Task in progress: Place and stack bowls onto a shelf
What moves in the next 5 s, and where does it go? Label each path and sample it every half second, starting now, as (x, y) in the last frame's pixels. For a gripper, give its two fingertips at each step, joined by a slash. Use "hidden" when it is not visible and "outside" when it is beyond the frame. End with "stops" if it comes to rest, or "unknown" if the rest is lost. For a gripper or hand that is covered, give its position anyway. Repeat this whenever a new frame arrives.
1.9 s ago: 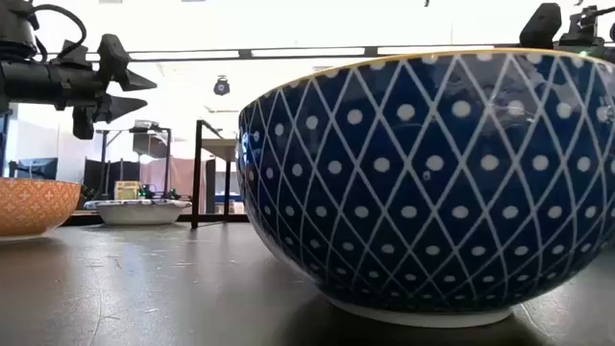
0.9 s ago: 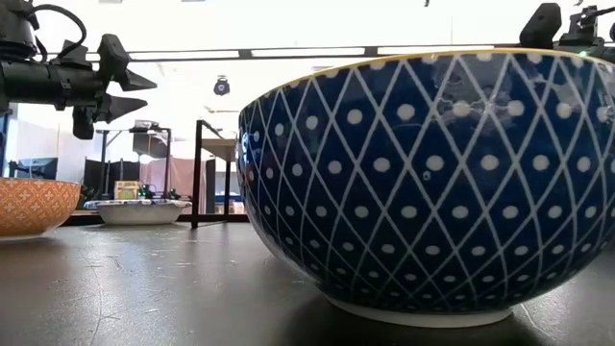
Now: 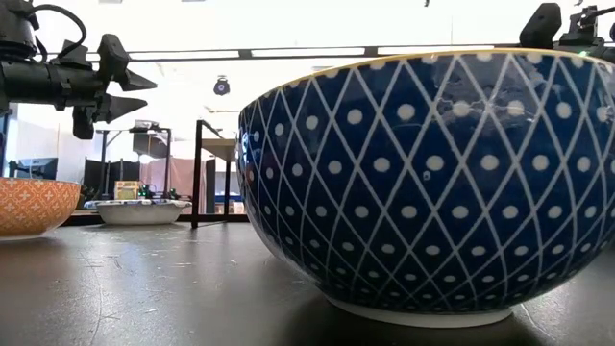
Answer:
robot's right gripper: (485, 68)/(488, 73) (485, 68)/(488, 73) (495, 74)/(499, 78) stops

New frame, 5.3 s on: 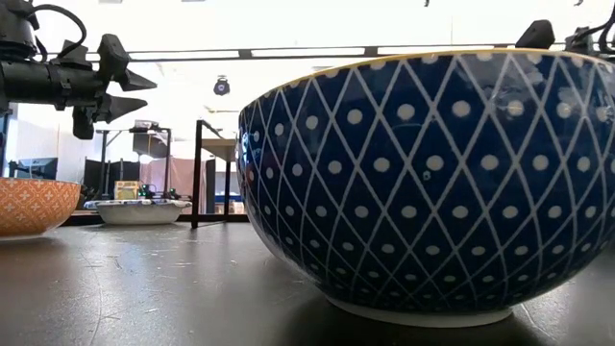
robot's right gripper: (490, 87)/(494, 93) (490, 117)/(496, 121) (495, 123)/(501, 126) (485, 124)/(491, 130) (485, 133)/(491, 138) (518, 130)/(527, 136) (560, 149)/(568, 153) (551, 150)/(565, 156) (577, 150)/(590, 152) (611, 173)/outside (608, 184)/outside

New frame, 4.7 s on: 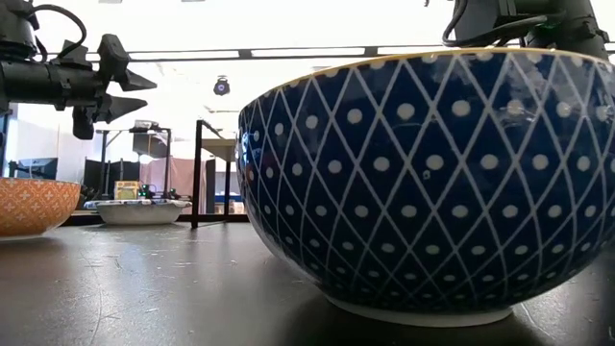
robot's right gripper: (609, 172)/outside (612, 193)/outside outside (487, 112)/(487, 112) (385, 67)/(385, 67) (377, 91)/(377, 91) (377, 105)/(377, 105) (369, 121)/(369, 121) (371, 124)/(371, 124) stops

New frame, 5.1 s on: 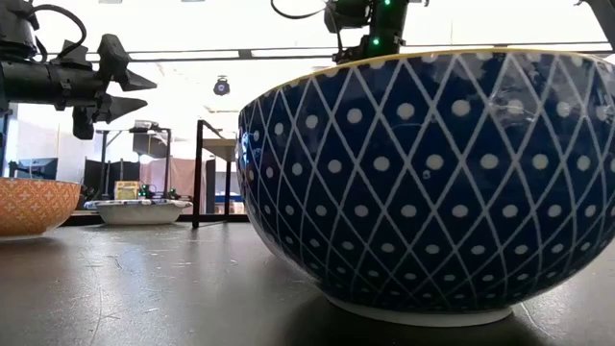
blue patterned bowl: (433, 184) (433, 184) (433, 184) (433, 184) (433, 184) (433, 184) (433, 184) (433, 184) (433, 184) (436, 184) (457, 118)
robot's right gripper: (370, 122)/(374, 122) (368, 103)/(374, 104) (361, 76)/(368, 80) (379, 29)/(387, 43) (443, 12)/(455, 40) (449, 59)/(466, 88) (443, 96)/(458, 123) (440, 138)/(453, 156) (439, 162)/(449, 175) (435, 179)/(442, 187) (454, 157)/(454, 158)

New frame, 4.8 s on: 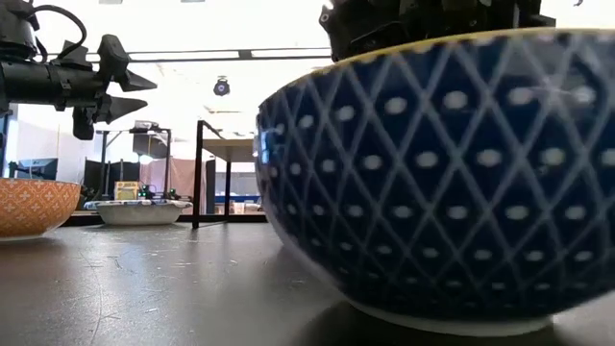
blue patterned bowl: (474, 179) (432, 27) (350, 17) (357, 57) (367, 86) (377, 102) (381, 111) stops
robot's right gripper: (445, 179)/(445, 180) (411, 70)/(411, 71) (367, 45)/(367, 46) (370, 70)/(370, 70) (394, 98)/(395, 98) (403, 103)/(404, 103) (404, 113)/(404, 113) (398, 113)/(403, 114) (396, 99)/(401, 100) (389, 89)/(393, 90) (390, 61)/(393, 63)

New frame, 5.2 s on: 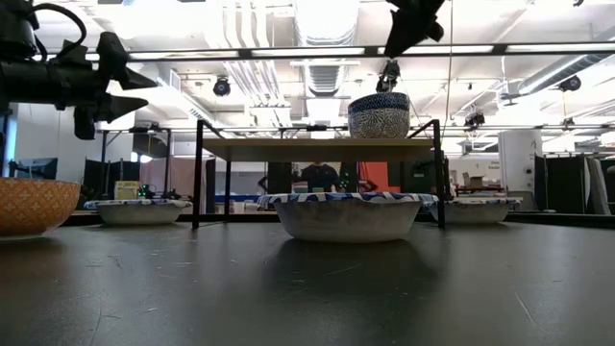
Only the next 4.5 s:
orange patterned bowl: (19, 208) (19, 208) (19, 208) (19, 208) (19, 208) (19, 208) (19, 208) (30, 197) (82, 143) (216, 48)
robot's left gripper: (149, 102)/(156, 86) (158, 95)/(162, 78) (160, 126)/(167, 106) (159, 138)/(168, 113) (95, 145)/(113, 128) (9, 155)/(26, 143) outside outside (46, 155)/(46, 154) outside
robot's right gripper: (387, 55)/(391, 58) (388, 56)/(391, 58) (388, 56)/(391, 58) (388, 56)/(391, 58) (392, 59)/(395, 61) (394, 69)/(397, 71) (395, 73)/(398, 74) (399, 75)/(402, 76) (403, 77)/(405, 78) (394, 47)/(393, 53)

